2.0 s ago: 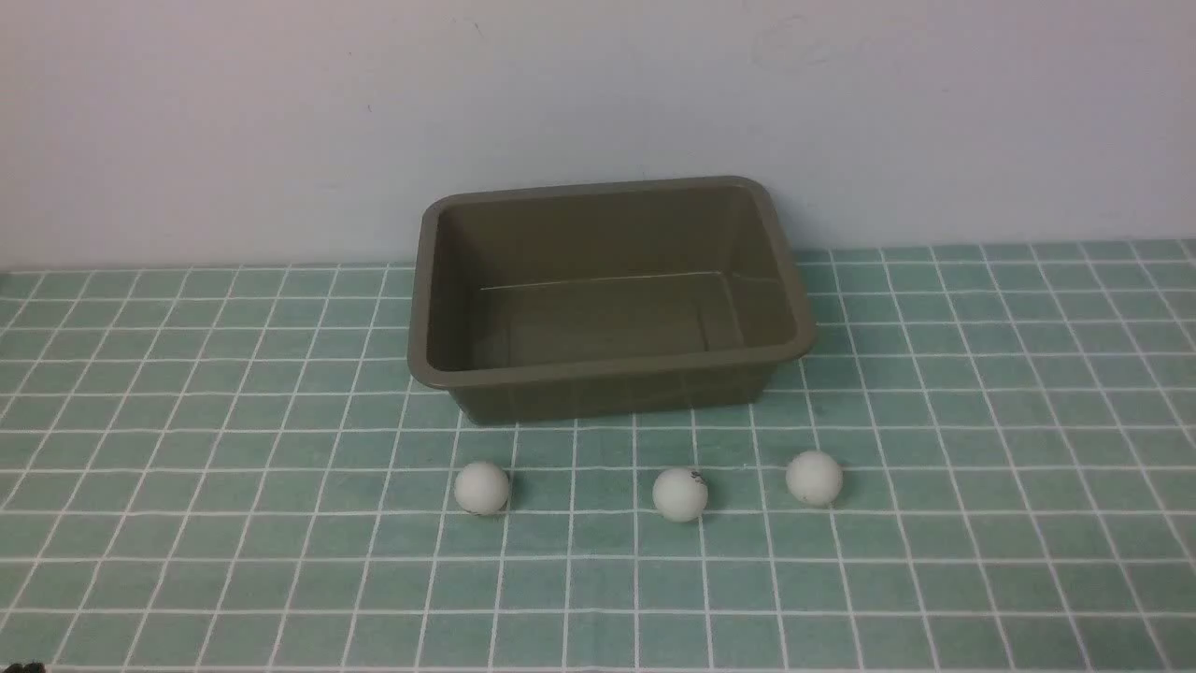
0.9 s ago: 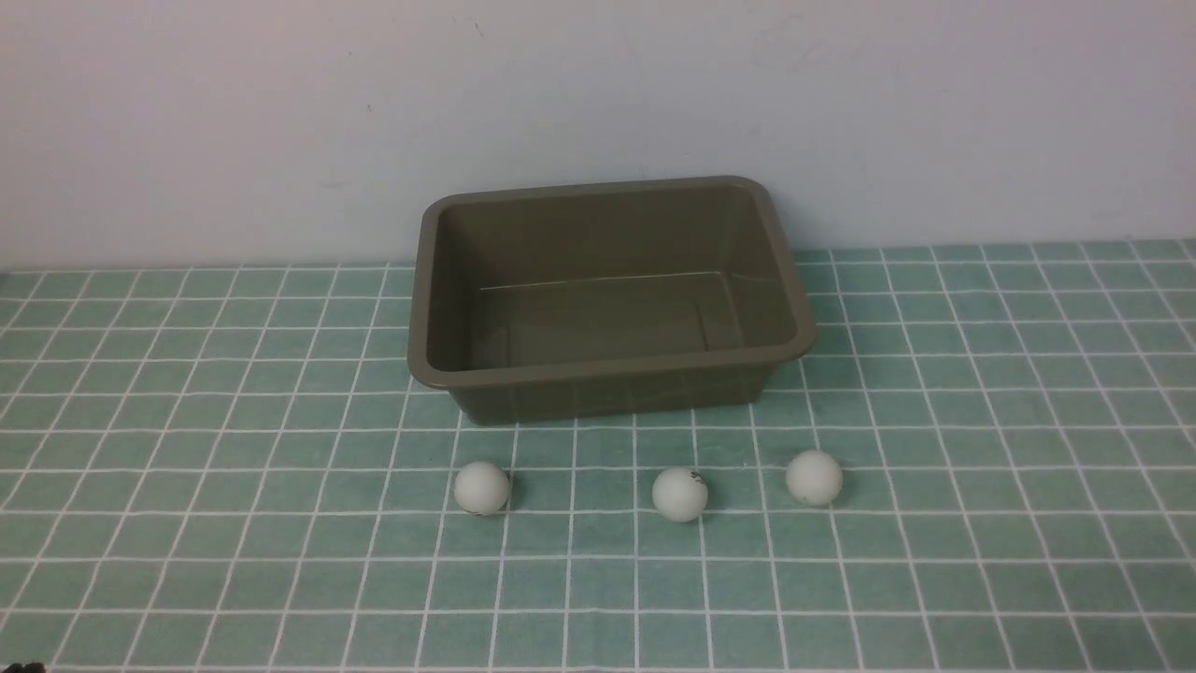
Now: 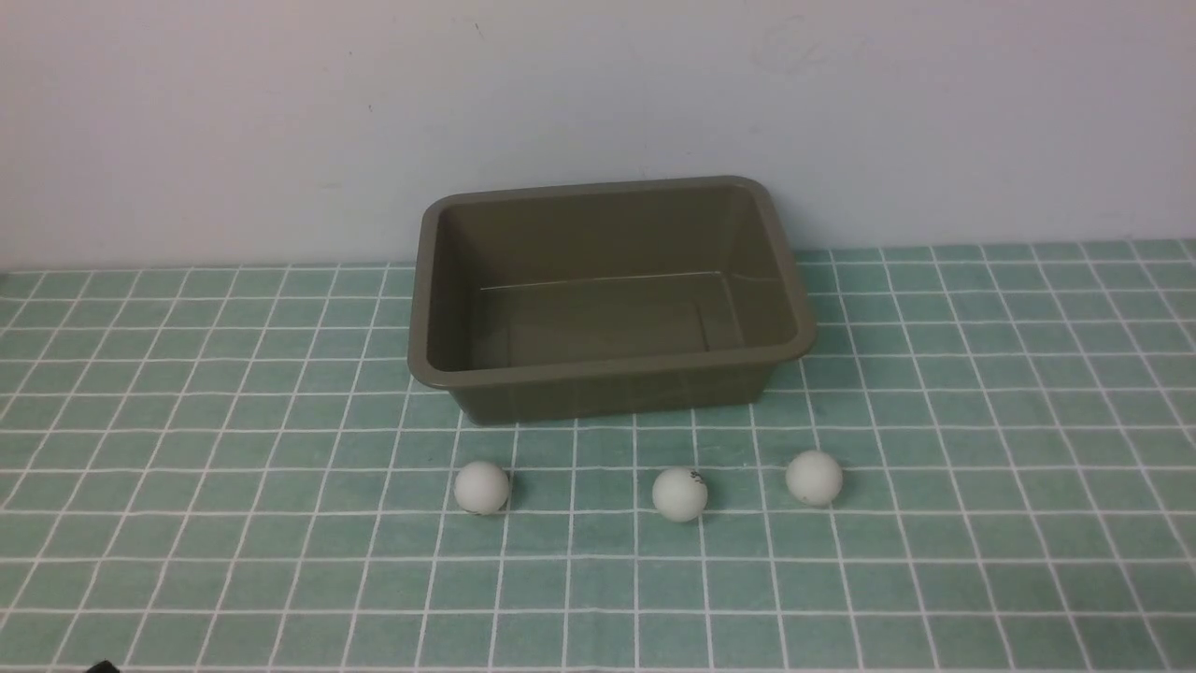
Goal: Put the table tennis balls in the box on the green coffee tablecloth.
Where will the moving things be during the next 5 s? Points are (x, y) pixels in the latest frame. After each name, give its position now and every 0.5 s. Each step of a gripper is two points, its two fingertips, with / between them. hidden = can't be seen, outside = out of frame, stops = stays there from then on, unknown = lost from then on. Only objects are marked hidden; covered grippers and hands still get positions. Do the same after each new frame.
white table tennis ball: (813, 479) (813, 479) (813, 479) (813, 479) hidden hidden hidden hidden (663, 318) (644, 296) (625, 300)
robot's left gripper: outside (149, 646)/(149, 646) outside outside outside outside outside outside stops
robot's right gripper: outside outside (1088, 632)/(1091, 632) (835, 487)/(878, 476) (791, 489)/(852, 473) (795, 472)/(841, 458) (689, 257)/(734, 246) (664, 313)/(721, 297) (704, 289)/(744, 276) (904, 203)/(904, 203) (1039, 474)/(1039, 474)

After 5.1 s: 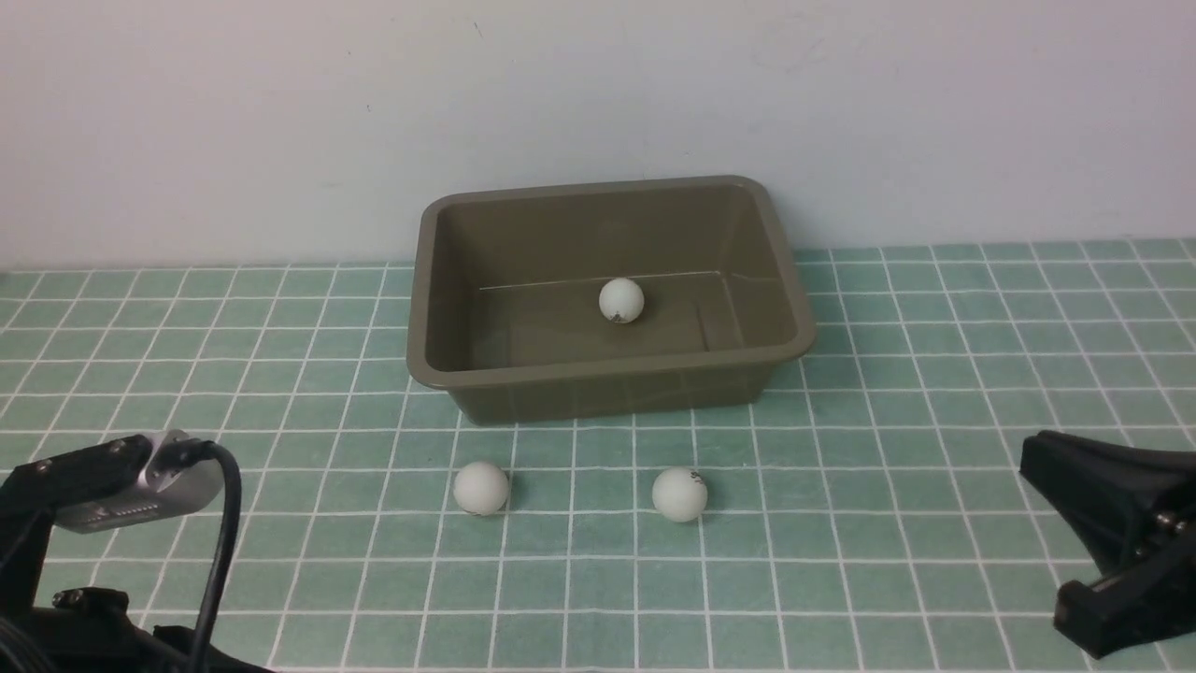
white table tennis ball: (620, 301) (619, 313) (620, 326) (622, 336) (622, 342) stops
white table tennis ball: (482, 488) (482, 488) (482, 488) (482, 488) (482, 488) (482, 488) hidden hidden (488, 458) hidden hidden
robot's left gripper: outside outside outside outside (267, 671)/(267, 671) (299, 636)/(299, 636) (446, 516)/(492, 517) (477, 510)/(511, 508) (470, 456)/(471, 456) (466, 472)/(520, 463) (467, 466)/(524, 453)
robot's right gripper: (1039, 463)/(1039, 463) (1042, 456)/(1042, 456) outside outside stops

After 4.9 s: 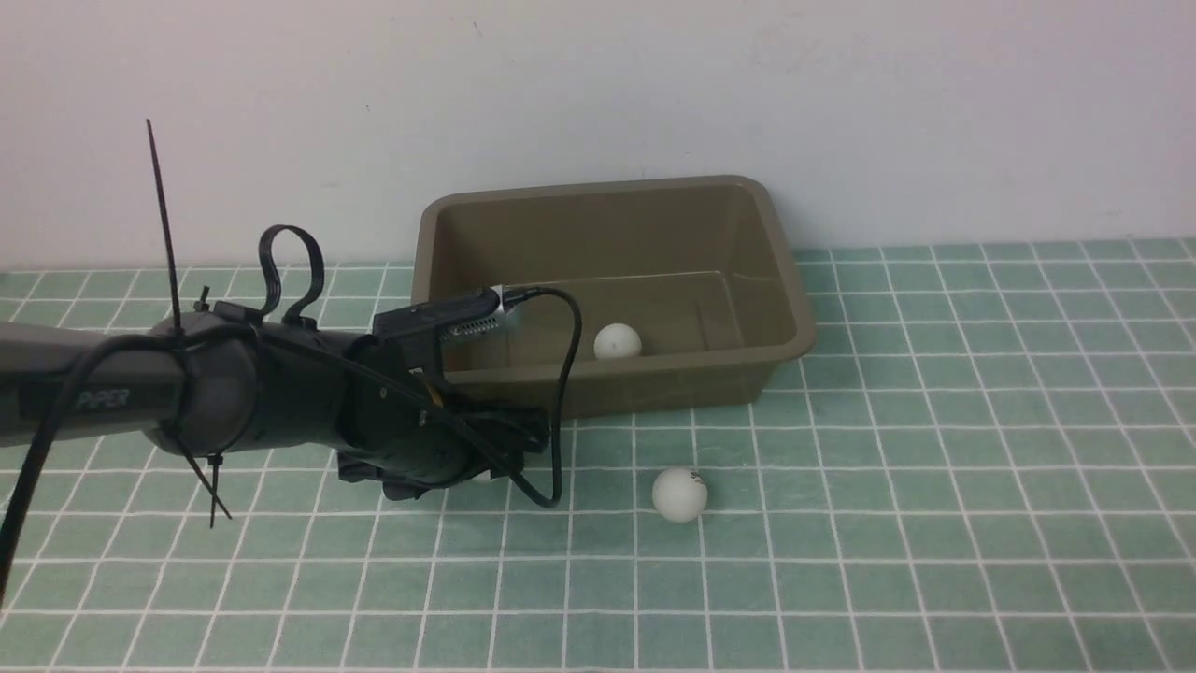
white table tennis ball: (617, 346) (617, 346) (617, 346) (650, 331) (691, 312) (710, 305) (715, 310) stops
white table tennis ball: hidden (462, 475) (530, 330) (523, 325) (492, 364) hidden hidden (499, 340) stops
white table tennis ball: (680, 494) (680, 494) (680, 494) (680, 494) (680, 494) (680, 494) (677, 492) (629, 360) (587, 289) (568, 316) (549, 342)
robot's left gripper: (466, 472)/(523, 459) (467, 478)/(512, 469) (489, 325)/(540, 317) (566, 313)/(614, 310) (568, 242)/(572, 243) (673, 480)/(709, 486) (668, 494)/(712, 503) (604, 242)/(656, 241) (552, 336)/(615, 337) (364, 335)/(364, 335) (291, 554)/(291, 554)

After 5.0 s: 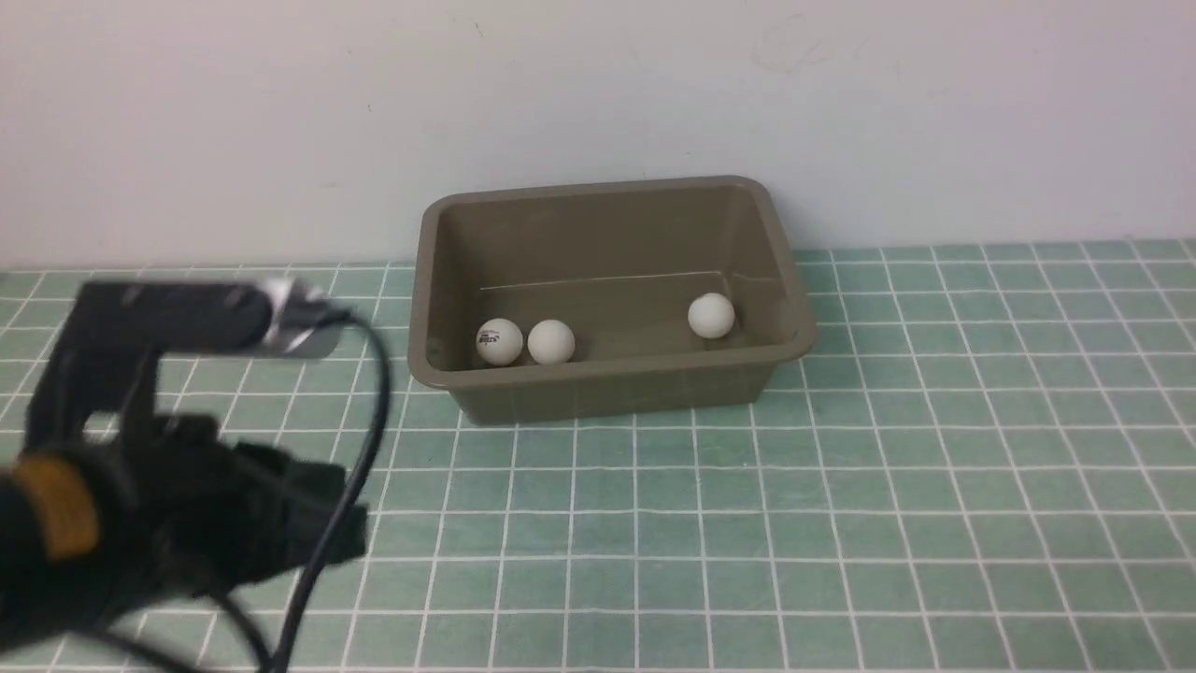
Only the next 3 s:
white table tennis ball: (549, 342) (580, 347) (605, 354) (609, 355) (600, 352) (591, 350) (584, 353)
robot's left gripper: (291, 554)/(291, 554) (220, 587)/(221, 587) (40, 638)/(41, 638) outside stops

